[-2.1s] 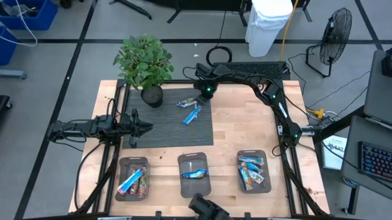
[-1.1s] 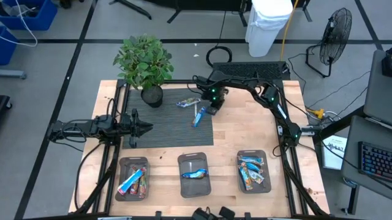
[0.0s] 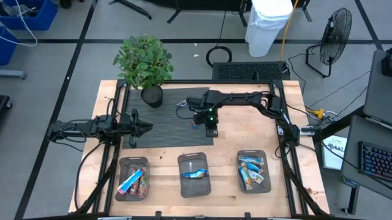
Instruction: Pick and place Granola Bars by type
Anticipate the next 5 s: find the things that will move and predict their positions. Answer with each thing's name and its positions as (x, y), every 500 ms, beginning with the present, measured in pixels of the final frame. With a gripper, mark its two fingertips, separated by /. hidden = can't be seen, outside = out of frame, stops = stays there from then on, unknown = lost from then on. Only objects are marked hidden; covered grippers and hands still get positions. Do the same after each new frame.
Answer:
blue granola bar: (198, 117) (198, 118) (198, 118) (198, 118) (199, 118) (200, 120) (200, 166) hidden hidden hidden (192, 161)
blue granola bar: (193, 175) (193, 175) (193, 175) (193, 175) (193, 175) (193, 175) (193, 175) hidden hidden hidden (187, 169)
robot's right gripper: (211, 132)/(211, 132) (210, 99)/(209, 98) (205, 108)/(204, 101) (204, 114)/(202, 107) (203, 113)/(202, 108) (201, 114)/(201, 114) (196, 159)/(196, 159) (196, 168)/(196, 168) (192, 163)/(191, 161) (195, 166)/(193, 158) (213, 152)/(212, 145)

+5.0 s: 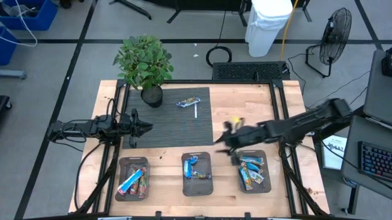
robot's left gripper: (153, 126)/(153, 128) (153, 126)/(153, 128) (153, 126)/(153, 128) (153, 126)/(153, 128) (153, 126)/(153, 128) (153, 125)/(153, 127) (157, 120)/(157, 122) (192, 121)/(193, 124) (193, 101)/(194, 104) (186, 102)/(189, 105) (186, 99)/(189, 107)
robot's right gripper: (213, 152)/(212, 145) (237, 130)/(237, 124) (242, 125)/(243, 119) stops

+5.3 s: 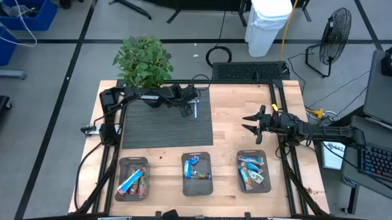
nut bar in clear and blue wrapper: (188, 103) (187, 102) (188, 105) (193, 106) (199, 118) (197, 150) (194, 171) (193, 183) (196, 180) stops
robot's left gripper: (183, 96)/(187, 103) (178, 98)/(182, 105) (181, 109)/(183, 114) (186, 109)/(186, 110) (194, 117)/(194, 117) (189, 148)/(188, 149) (185, 180)/(184, 181) (188, 174)/(187, 174) (190, 173)/(190, 173) (193, 171)/(191, 174) (189, 162)/(187, 166)

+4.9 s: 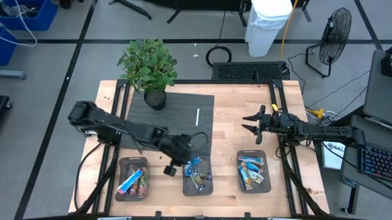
robot's left gripper: (192, 161)/(190, 165) (172, 138)/(171, 142) (158, 128)/(157, 132) (154, 125)/(154, 128) (154, 122)/(154, 126) stops

